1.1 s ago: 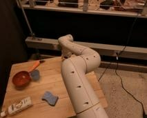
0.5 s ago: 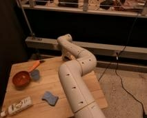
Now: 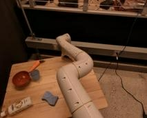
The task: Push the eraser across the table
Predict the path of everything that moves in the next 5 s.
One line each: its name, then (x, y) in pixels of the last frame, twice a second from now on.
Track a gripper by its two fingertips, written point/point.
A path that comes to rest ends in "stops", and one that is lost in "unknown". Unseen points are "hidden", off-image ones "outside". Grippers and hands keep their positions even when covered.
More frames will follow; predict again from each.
black and white eraser: (69, 58) hidden hidden hidden hidden (70, 54) stops
robot's right gripper: (61, 57)/(72, 59) (62, 55)/(73, 56) (63, 53)/(73, 54) (63, 49)/(73, 52) (64, 48)/(75, 52) (67, 52)/(78, 56) (72, 57)/(78, 59) (74, 58)/(74, 59) (75, 58)/(75, 58) stops

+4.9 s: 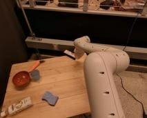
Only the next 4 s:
robot's right gripper: (75, 57)/(75, 57) (75, 57)/(76, 57) (75, 57)/(75, 57) (74, 57)/(75, 58) (72, 55)/(73, 56) (71, 52)/(72, 53) (75, 53)/(76, 53) (75, 54)/(76, 54) (75, 54)/(76, 54)

